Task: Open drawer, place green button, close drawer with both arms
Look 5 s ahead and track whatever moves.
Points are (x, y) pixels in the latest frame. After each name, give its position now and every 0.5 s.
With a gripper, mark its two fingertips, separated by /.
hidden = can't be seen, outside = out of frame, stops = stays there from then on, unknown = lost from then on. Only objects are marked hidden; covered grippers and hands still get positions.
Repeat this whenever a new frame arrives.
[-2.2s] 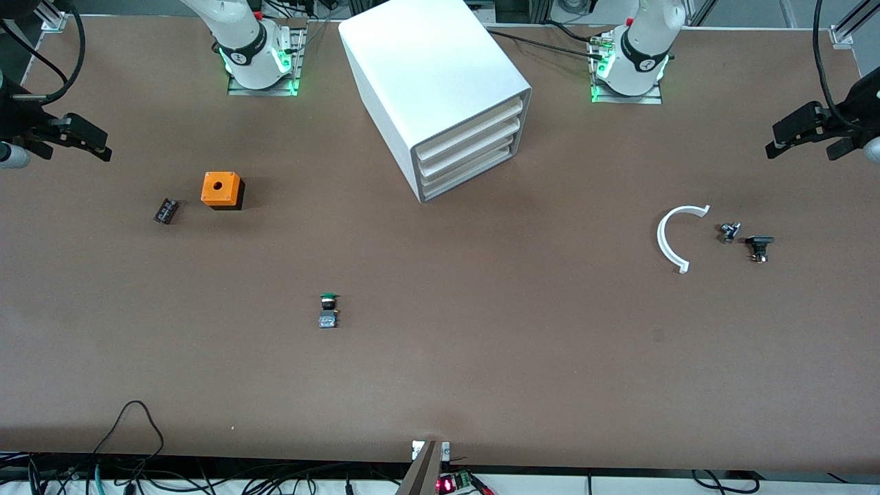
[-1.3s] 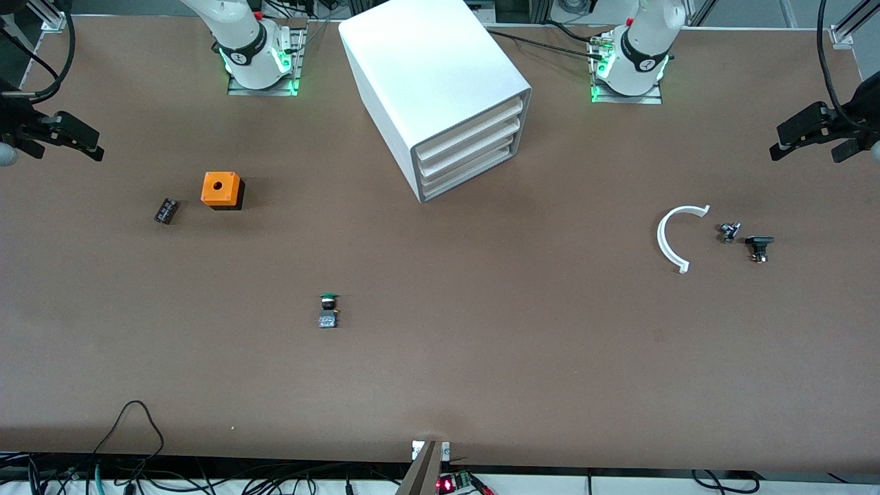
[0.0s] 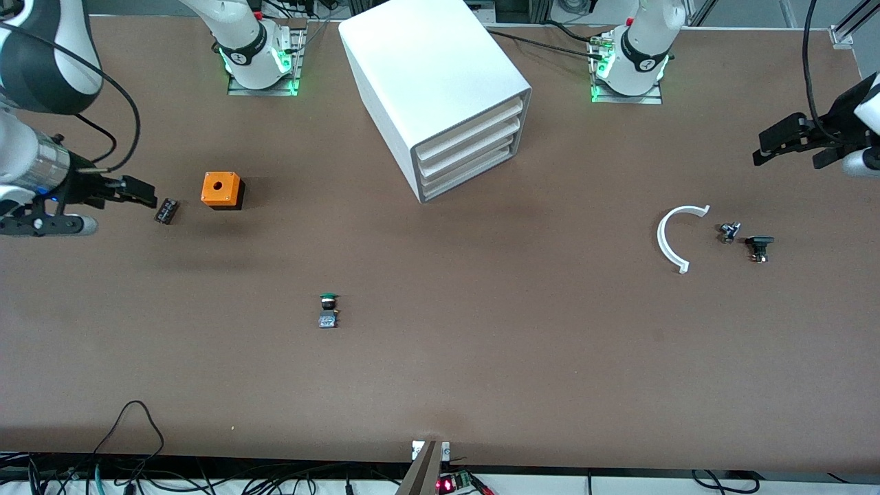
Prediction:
white drawer: (448, 142) (448, 142) (448, 142) (448, 142) (448, 142) (448, 142) (455, 149) (480, 179) (490, 192) stops
robot's left gripper: (756, 161)/(811, 164) (704, 192)/(751, 196) (605, 200)/(638, 205) (535, 187)/(557, 197) (500, 164)/(517, 177) (477, 152)/(491, 161) (479, 155)/(483, 159) (516, 203)/(519, 206) (528, 222)/(539, 229) (566, 246)/(590, 263) (629, 256)/(661, 277)
robot's right gripper: (103, 203)/(151, 203) (144, 230)/(190, 227) (194, 254)/(236, 250) (246, 266)/(286, 261) (275, 282)/(314, 275) (288, 304)/(326, 297) (295, 314)/(332, 308) (303, 313)/(339, 309) (307, 311)/(340, 307) (318, 311)/(333, 309) (313, 316)/(328, 313)

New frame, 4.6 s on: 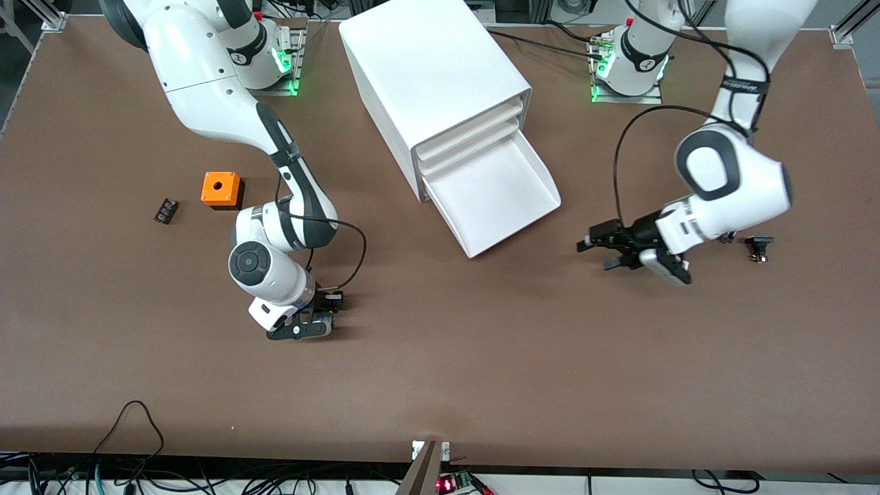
green push button: (329, 311) (327, 311) (336, 311) (387, 287) (421, 252) (447, 228) (474, 209) (486, 198) stops
robot's left gripper: (580, 250)/(604, 267) (644, 256)/(678, 280) (728, 223)/(774, 250) (746, 193)/(800, 211) (768, 168)/(824, 184) (790, 162)/(846, 173) (790, 155)/(848, 167) (772, 159)/(831, 169) (773, 168)/(831, 178) (772, 176)/(829, 185) (744, 198)/(797, 206)
robot's right gripper: (318, 311)/(333, 309) (311, 318)/(327, 315) (320, 312)/(337, 305) (375, 294)/(389, 279) (427, 257)/(431, 239) (469, 219)/(466, 202) (476, 216)/(472, 201) (486, 206)/(480, 191) (489, 200)/(483, 186) (496, 205)/(489, 179) (497, 214)/(497, 178)

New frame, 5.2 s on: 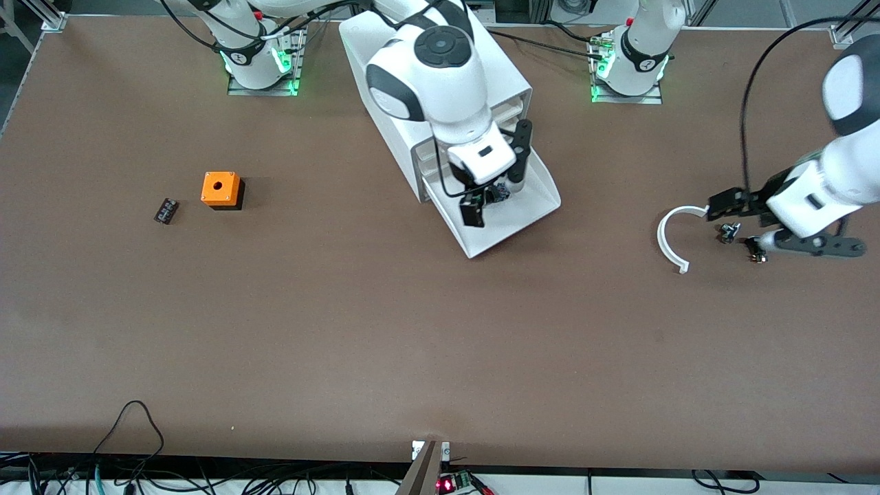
white drawer: (491, 194) (491, 194) (489, 192) (483, 186) (470, 168) (455, 147) (450, 143) stops
robot's left gripper: (709, 216)/(757, 222) (635, 244)/(675, 243) (584, 251)/(618, 240) (532, 234)/(563, 221) (498, 204)/(530, 194) (481, 169)/(514, 163) (477, 163)/(511, 158) (538, 218)/(571, 205) (653, 213)/(693, 207) (728, 174)/(784, 173) (740, 170)/(799, 168)
robot's right gripper: (478, 227)/(487, 189) (374, 290)/(413, 260) (237, 291)/(288, 281) (129, 259)/(184, 263) (29, 206)/(84, 217) (35, 154)/(89, 163) (35, 161)/(89, 169) (39, 167)/(92, 174) stops

